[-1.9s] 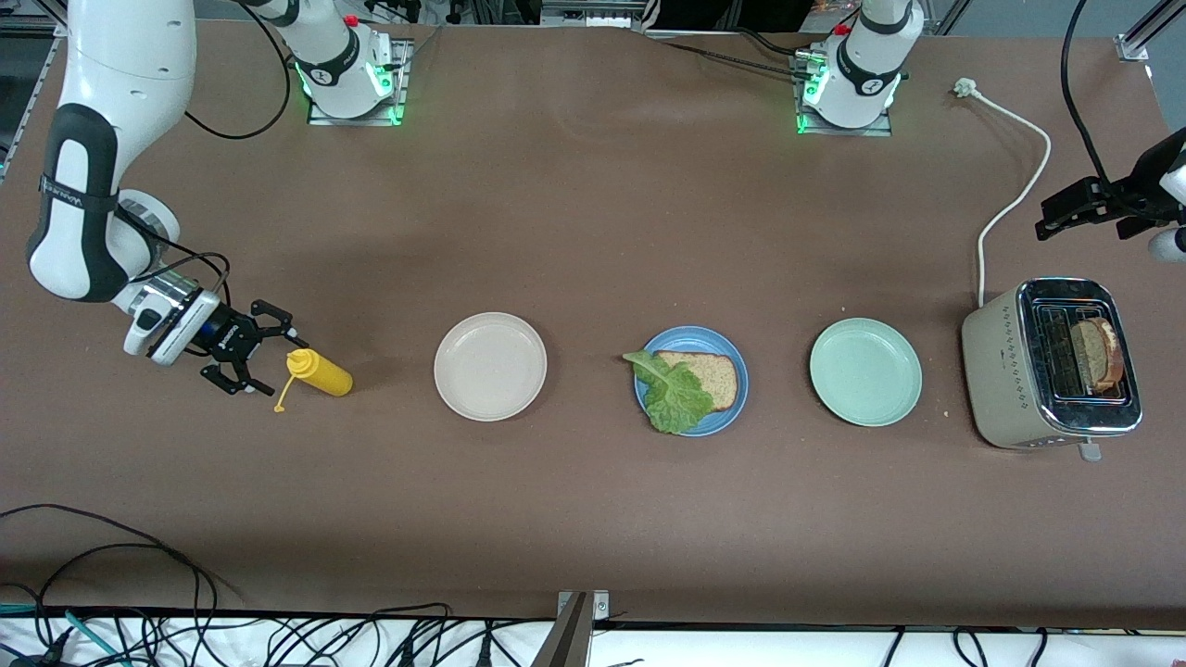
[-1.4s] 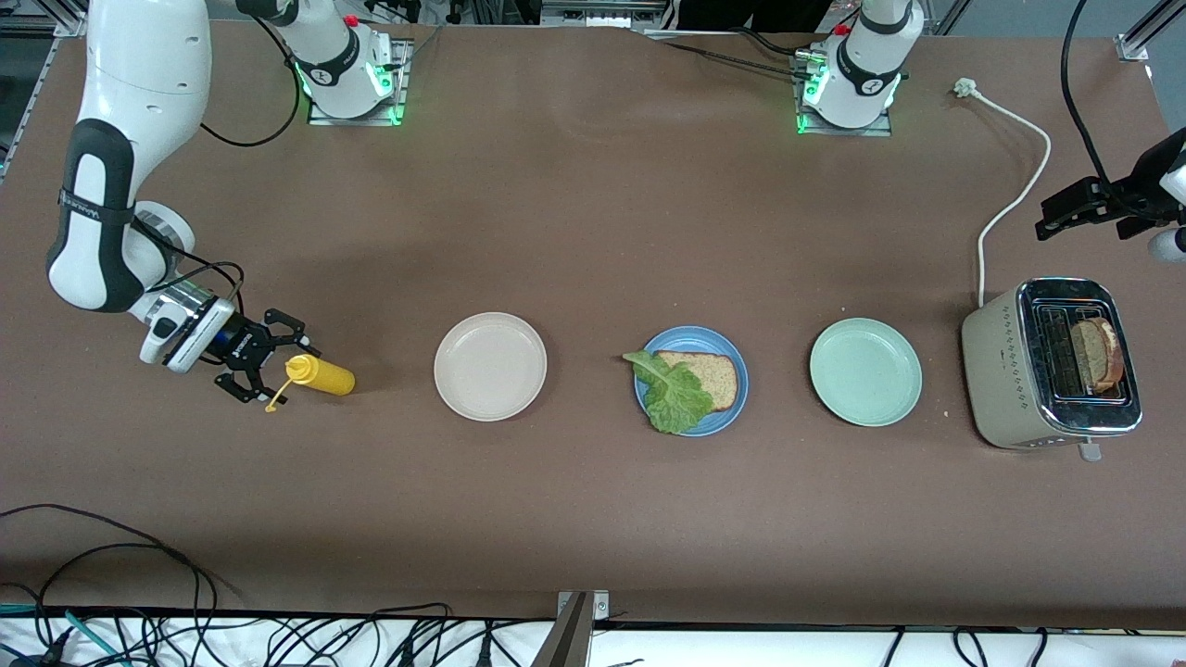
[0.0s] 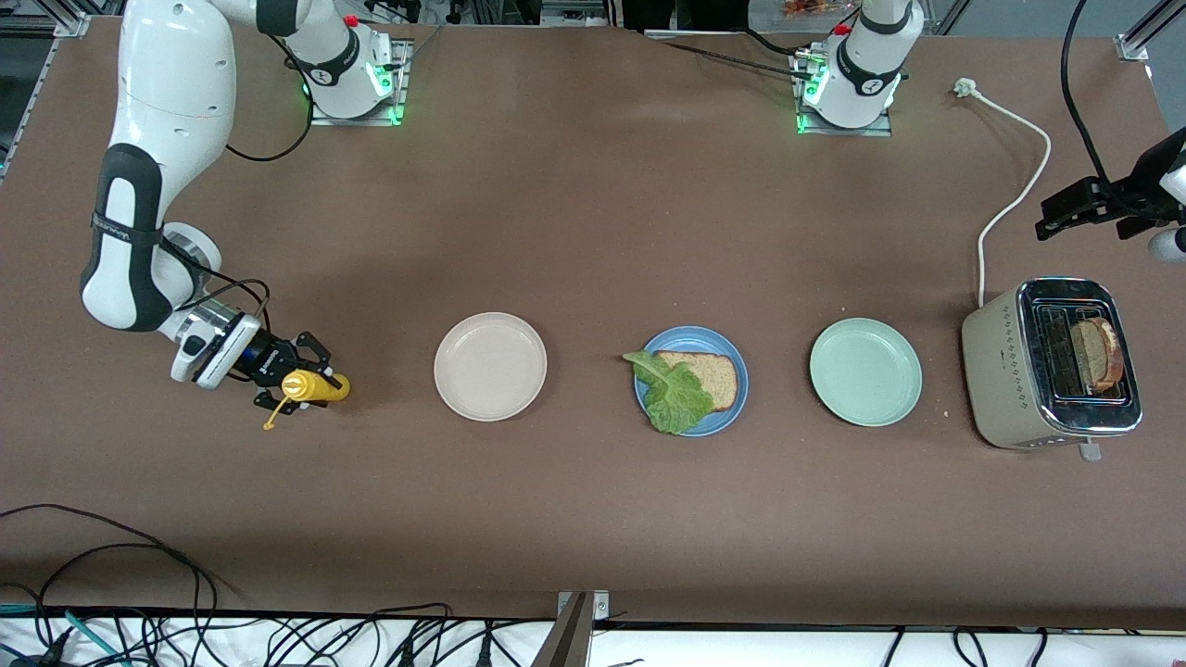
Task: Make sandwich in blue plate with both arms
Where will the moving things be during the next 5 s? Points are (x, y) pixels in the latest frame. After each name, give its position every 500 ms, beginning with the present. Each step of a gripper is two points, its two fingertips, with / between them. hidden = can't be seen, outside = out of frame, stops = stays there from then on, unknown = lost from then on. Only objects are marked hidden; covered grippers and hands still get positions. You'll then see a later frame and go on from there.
yellow mustard bottle: (313, 385) (306, 424) (355, 439) (455, 420) (506, 412) (525, 407) (532, 400) (538, 394) (568, 380) (590, 370) (593, 369)
robot's left gripper: (1040, 232)/(1116, 231) (1041, 232)/(1116, 231) (1054, 235)/(1128, 232) stops
robot's right gripper: (329, 405)/(343, 385) (321, 437)/(327, 428) (366, 465)/(373, 458) (459, 440)/(467, 434) (514, 430)/(522, 425) (505, 432)/(511, 427) (530, 423)/(536, 418) (530, 417)/(536, 413) (559, 405)/(563, 401) (591, 391)/(594, 388) (591, 390)/(592, 388)

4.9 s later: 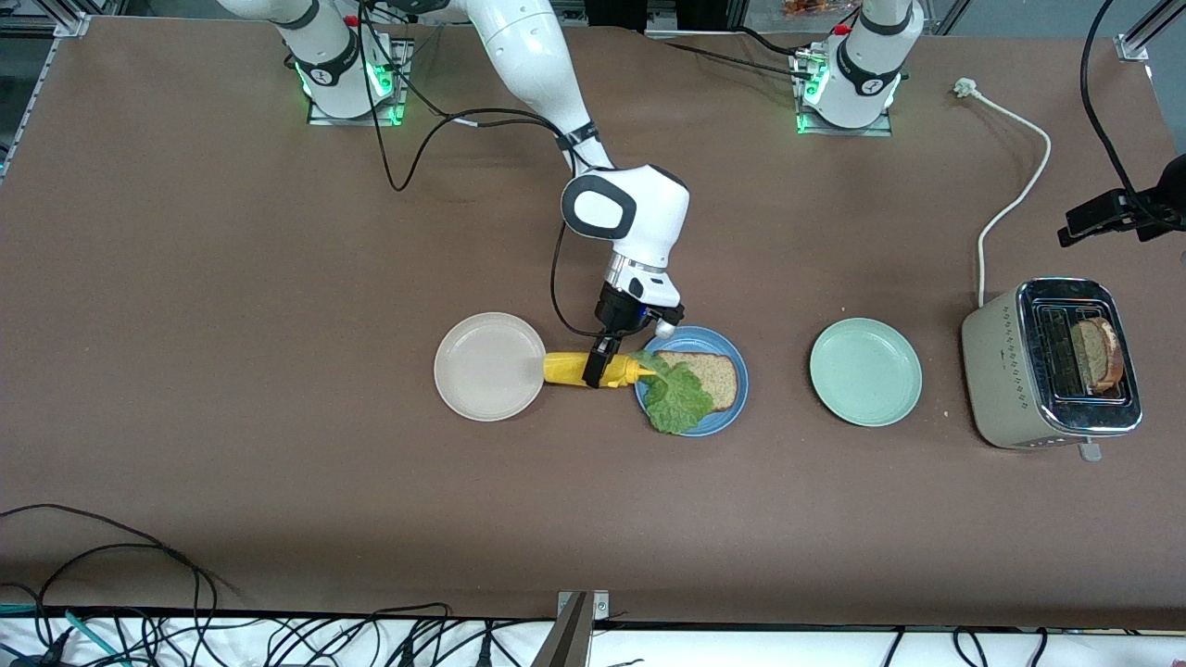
yellow mustard bottle: (593, 369) (593, 369) (589, 366) (586, 362) (582, 355) (572, 345) (491, 342) (404, 353) (349, 372) (296, 394) (243, 413)
robot's left gripper: (1063, 239)/(1136, 234) (1064, 239)/(1136, 234) (1069, 242)/(1141, 235) (1064, 243)/(1135, 237) (1059, 248)/(1129, 242) (1058, 259)/(1125, 251) (1076, 300)/(1145, 297) (1094, 329)/(1158, 328) (1093, 335)/(1156, 333) (1098, 343)/(1162, 340) (1104, 342)/(1164, 335)
robot's right gripper: (590, 391)/(592, 389) (592, 388)/(593, 386) (584, 386)/(586, 384) (582, 384)/(583, 383) (583, 376)/(585, 374) (566, 369)/(568, 366) (485, 368)/(490, 364) (396, 380)/(405, 376) (350, 391)/(360, 387) (294, 409)/(304, 406) (258, 422)/(267, 418)

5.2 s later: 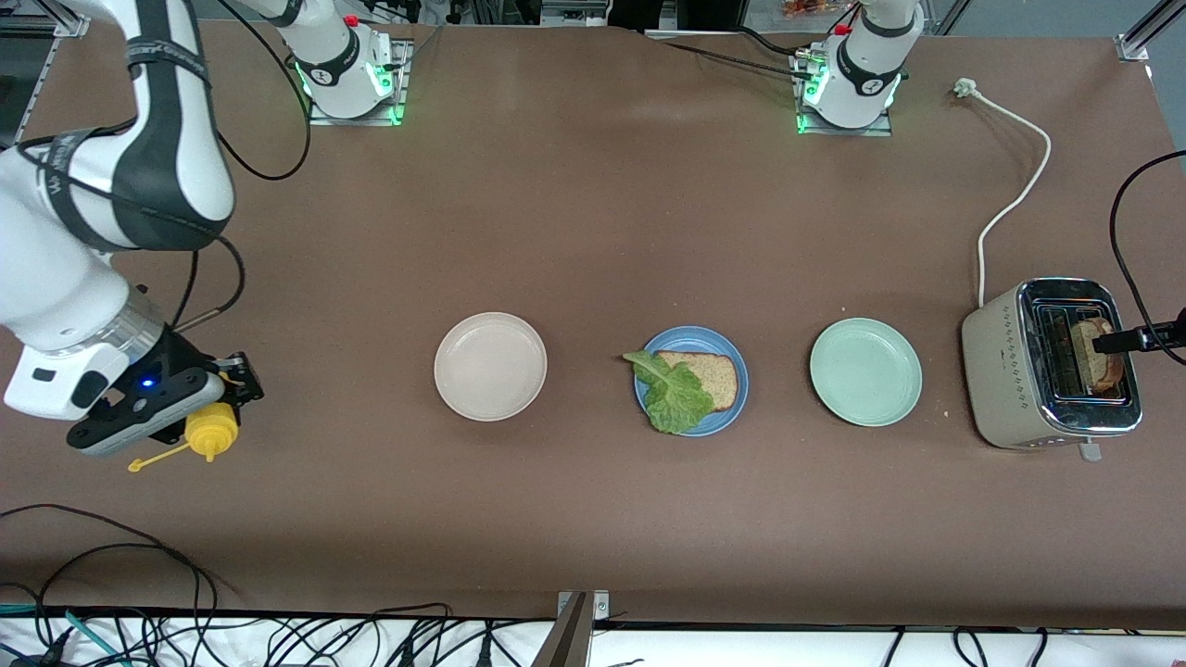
yellow mustard bottle: (215, 419) (201, 419) (226, 414) (251, 404) (272, 386) (284, 375) (292, 371) stops
toasted bread slice: (1091, 356) (1092, 356) (1099, 356) (1106, 355) (1106, 347) (1086, 332) (1059, 313) (956, 313) (824, 321) (716, 338) (686, 356)
robot's left gripper: (1098, 345)/(1157, 337) (1090, 347)/(1146, 338) (1093, 346)/(1122, 342) (1105, 345)/(1114, 344) (1123, 329)/(1129, 328) (1144, 294)/(1152, 294) (1083, 285)/(1090, 286) (983, 290)/(988, 291) (852, 301)/(855, 301) (733, 324)/(735, 324) (704, 343)/(706, 343)
robot's right gripper: (232, 428)/(241, 423) (224, 428)/(232, 423) (256, 424)/(261, 417) (279, 420)/(282, 413) (302, 394)/(305, 387) (318, 380)/(320, 373) (318, 377)/(320, 370) (320, 377)/(322, 371) (324, 378)/(326, 372) (324, 379)/(327, 371) (314, 395)/(326, 358)

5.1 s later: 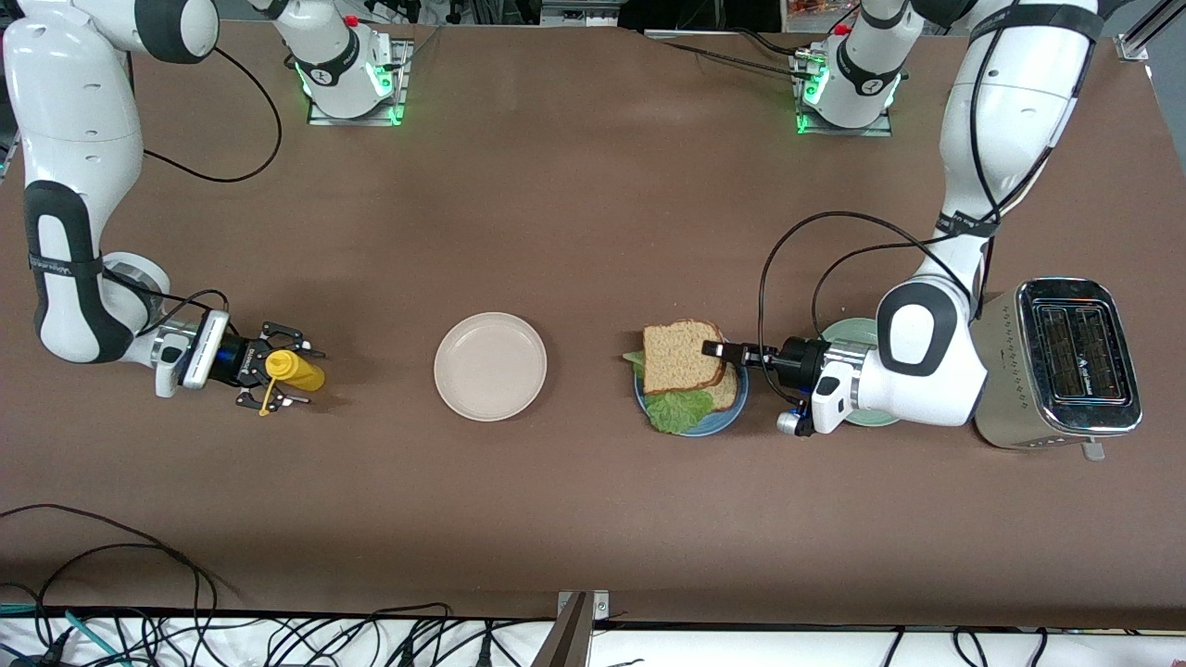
robot's left gripper: (704, 345)/(706, 346) (701, 351)/(703, 352) (706, 355)/(711, 356) (716, 363)/(732, 363) (722, 365)/(738, 366) (745, 377)/(765, 376) (790, 364)/(820, 373) (860, 321)/(905, 343) (940, 254)/(1000, 279) (989, 187)/(1062, 208) (979, 180)/(1057, 184)
robot's right gripper: (312, 397)/(325, 356) (282, 399)/(299, 351) (247, 397)/(264, 350) (179, 404)/(200, 354) (126, 397)/(160, 352) (148, 371)/(196, 344) (223, 350)/(284, 347) (211, 348)/(276, 358) (135, 315)/(205, 323) (115, 288)/(188, 298) (123, 285)/(192, 295)

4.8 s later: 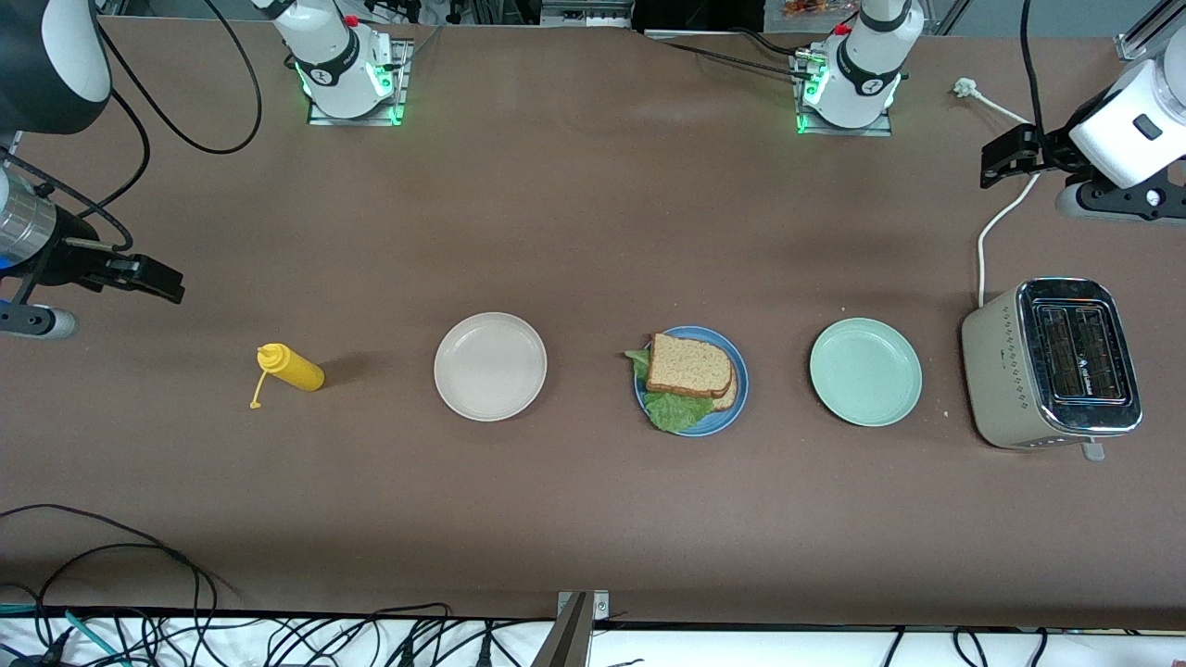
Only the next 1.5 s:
robot's left gripper: (985, 180)/(1063, 187) (986, 180)/(1065, 183) (992, 184)/(1072, 185) (1021, 185)/(1104, 184)
robot's right gripper: (106, 286)/(177, 297) (128, 281)/(198, 291) (132, 276)/(202, 286) (114, 279)/(187, 288)

